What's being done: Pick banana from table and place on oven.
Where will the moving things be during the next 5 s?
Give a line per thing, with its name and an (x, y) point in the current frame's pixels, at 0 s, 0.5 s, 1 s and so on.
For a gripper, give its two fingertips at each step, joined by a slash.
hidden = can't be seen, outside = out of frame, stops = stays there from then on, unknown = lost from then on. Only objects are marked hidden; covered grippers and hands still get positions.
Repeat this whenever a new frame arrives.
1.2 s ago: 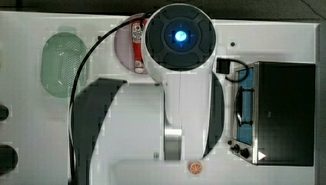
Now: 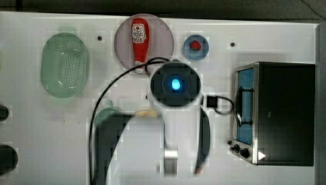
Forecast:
peeled yellow banana: (152, 114) (152, 114) (152, 114) (152, 114) hidden hidden (165, 88) (211, 97) (266, 119) hidden hidden
gripper: (179, 119)/(159, 96) (176, 120)/(160, 102) (171, 119)/(158, 101) (163, 119)/(152, 103) (157, 116)/(152, 109) (158, 108)/(153, 102) (168, 91)/(162, 82) (220, 93)/(215, 82) (288, 123)/(284, 114) (309, 131)/(298, 119) (307, 122)/(284, 103)

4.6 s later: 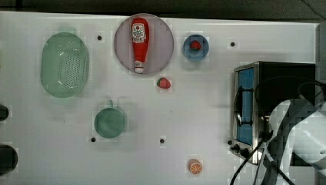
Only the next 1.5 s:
gripper: (309, 130)/(293, 115) (308, 122)/(282, 103) (291, 117)/(262, 94) (212, 97)/(187, 66)

